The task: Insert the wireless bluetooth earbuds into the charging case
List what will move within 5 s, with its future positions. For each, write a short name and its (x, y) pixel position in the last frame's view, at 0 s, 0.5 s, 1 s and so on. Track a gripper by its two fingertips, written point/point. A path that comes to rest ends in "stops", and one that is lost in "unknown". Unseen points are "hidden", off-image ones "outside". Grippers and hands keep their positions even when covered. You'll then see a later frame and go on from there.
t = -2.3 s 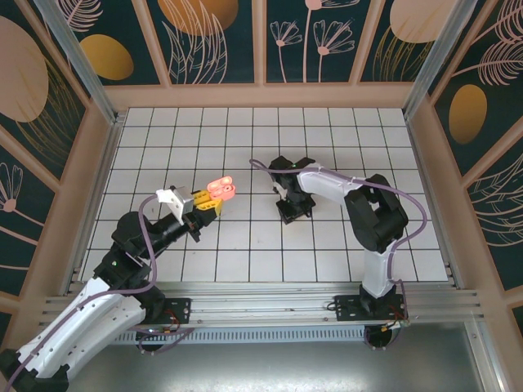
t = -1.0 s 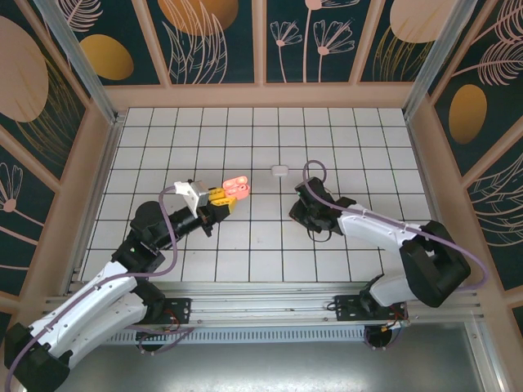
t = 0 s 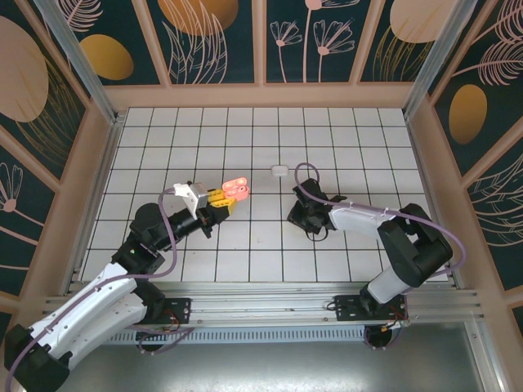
robot's right gripper: (294, 218)/(300, 222) (292, 216)/(298, 219) (293, 214)/(295, 215) (297, 209)/(298, 209) (296, 206)/(302, 206) (297, 209)/(305, 211) (289, 204)/(299, 211) (294, 208)/(302, 215) (292, 208)/(299, 214) stops

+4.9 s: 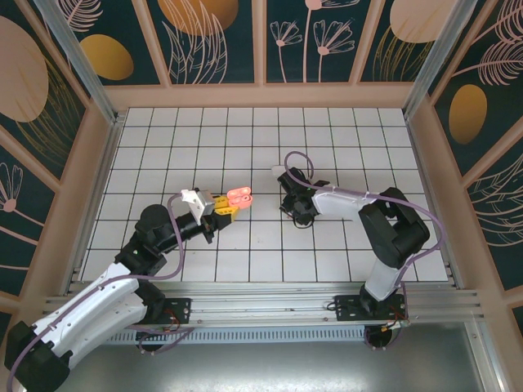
pink charging case: (239, 198) (239, 198) (239, 198) (247, 192) (254, 187) (254, 184) (253, 181) stops
robot's left gripper: (234, 202)/(236, 206) (233, 202)/(235, 206) (233, 203)/(235, 207) (240, 201)/(242, 204) (250, 190)/(253, 193) (252, 188)/(254, 191) stops
robot's right gripper: (288, 209)/(296, 215) (290, 211)/(295, 214) (295, 203)/(298, 204) (304, 174)/(307, 175) (286, 166)/(289, 166) (261, 165)/(264, 164) (252, 171)/(255, 170) (252, 175)/(254, 174) (251, 177)/(253, 176) (248, 180)/(254, 177) (244, 180)/(256, 176)

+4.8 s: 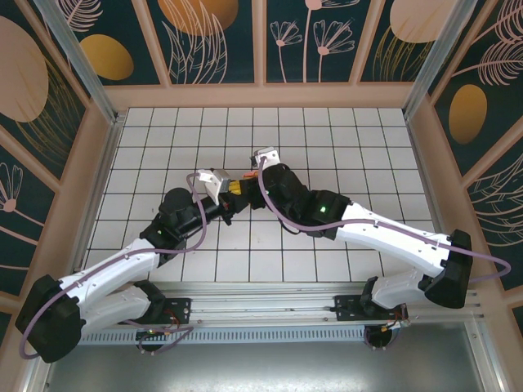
pink charging case: (253, 180) (253, 180) (253, 180) (255, 185) (260, 191) (264, 190) (265, 190) (265, 191) (271, 201) (277, 207) (279, 207)
robot's left gripper: (249, 186)/(252, 189) (249, 185)/(251, 188) (249, 185)/(251, 188) (249, 187)/(251, 191) (254, 196)/(256, 200) (258, 192)/(260, 197) (259, 187)/(261, 192) (257, 188)/(259, 191) (264, 199)/(267, 199) (270, 206)/(278, 207) (255, 190)/(273, 195)
robot's right gripper: (245, 180)/(256, 176) (244, 179)/(257, 175) (244, 177)/(257, 173) (255, 163)/(269, 161) (261, 160)/(274, 161) (251, 176)/(260, 178) (257, 170)/(265, 171) (285, 162)/(297, 164) (322, 186)/(338, 193) (341, 192)/(359, 201) (356, 181)/(384, 192)

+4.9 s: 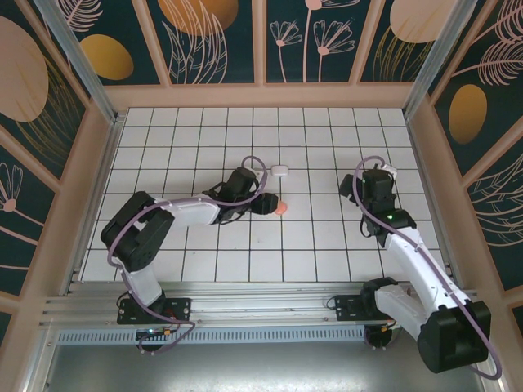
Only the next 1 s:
robot's left gripper: (259, 198)/(275, 201) (203, 156)/(232, 162) (149, 179)/(179, 176)
robot's right gripper: (351, 181)/(378, 193) (369, 184)/(397, 196) (358, 182)/(386, 190)

